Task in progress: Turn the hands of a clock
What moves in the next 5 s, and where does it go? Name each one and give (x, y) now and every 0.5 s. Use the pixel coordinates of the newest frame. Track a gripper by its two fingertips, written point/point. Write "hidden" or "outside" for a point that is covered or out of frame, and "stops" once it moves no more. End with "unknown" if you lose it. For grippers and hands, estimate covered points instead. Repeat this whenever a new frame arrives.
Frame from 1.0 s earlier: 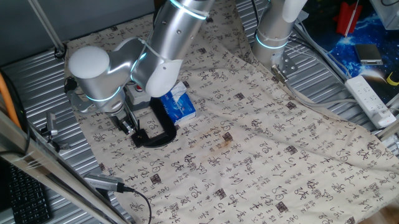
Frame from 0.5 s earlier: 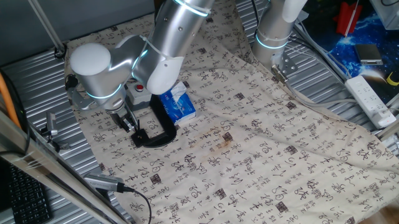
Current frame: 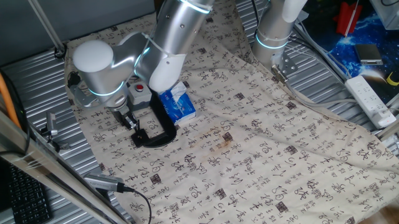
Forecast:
gripper: (127, 125)/(127, 125) (129, 124)/(129, 124) (130, 124)/(130, 124) (130, 124)/(130, 124) (130, 124)/(130, 124) (129, 124)/(129, 124) (123, 128)/(123, 128) (119, 137)/(119, 137) (125, 143)/(125, 143) (135, 138)/(135, 138) (148, 132)/(148, 132)

